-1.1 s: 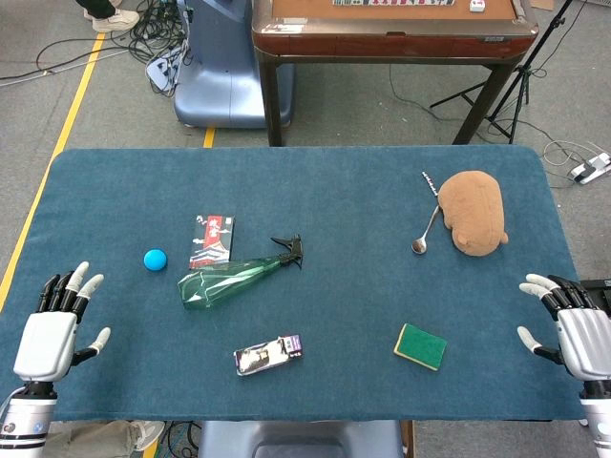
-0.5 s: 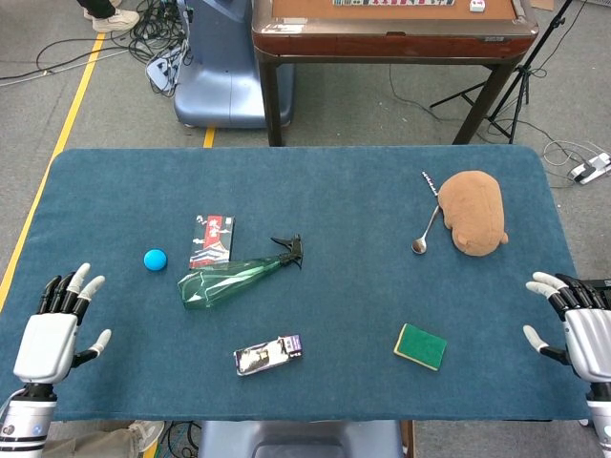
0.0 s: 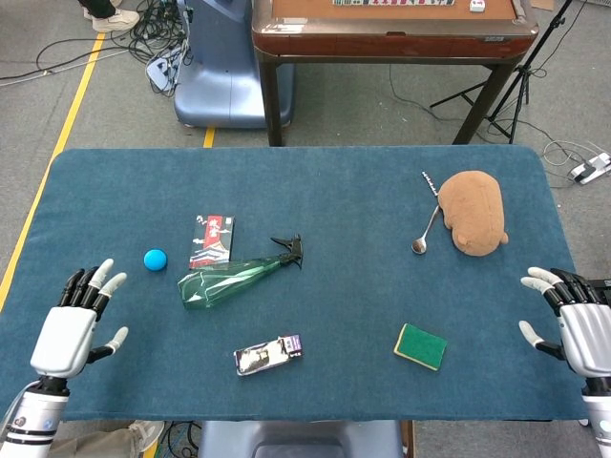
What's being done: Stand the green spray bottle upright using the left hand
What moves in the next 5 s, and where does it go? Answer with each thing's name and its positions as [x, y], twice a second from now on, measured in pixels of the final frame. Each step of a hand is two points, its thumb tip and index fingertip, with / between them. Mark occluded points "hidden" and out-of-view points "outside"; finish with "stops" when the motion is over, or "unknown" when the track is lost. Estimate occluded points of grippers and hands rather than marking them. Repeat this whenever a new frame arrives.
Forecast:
green spray bottle: [237, 276] [237, 276] [237, 276] [237, 276] [237, 276] [237, 276] [238, 278] [259, 273] [277, 257] [268, 248] [250, 256]
left hand: [125, 329]/[124, 275] [185, 316]/[198, 263] [224, 306]/[241, 259] [263, 291]/[260, 252] [268, 279]/[255, 245] [266, 281]/[254, 249] [260, 288]/[258, 253] [274, 288]/[274, 251] [285, 272]/[278, 235] [275, 261]/[265, 224] [256, 263]/[244, 225]

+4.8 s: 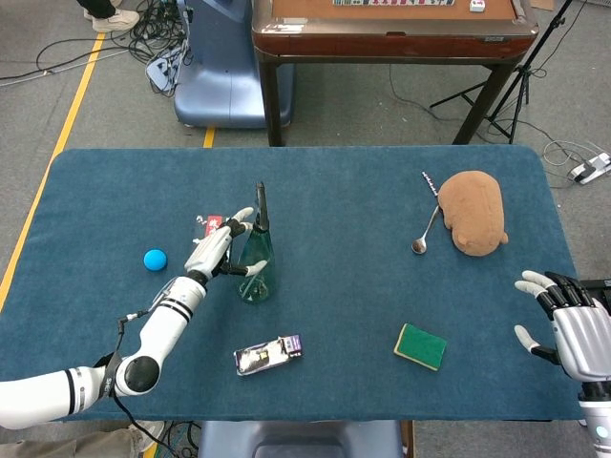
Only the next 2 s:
green spray bottle: [258, 254] [238, 259] [244, 273] stops
left hand: [265, 262]/[252, 226] [243, 264]/[232, 222] [247, 281]/[243, 239] [223, 295]/[218, 244] [208, 304]/[203, 247]

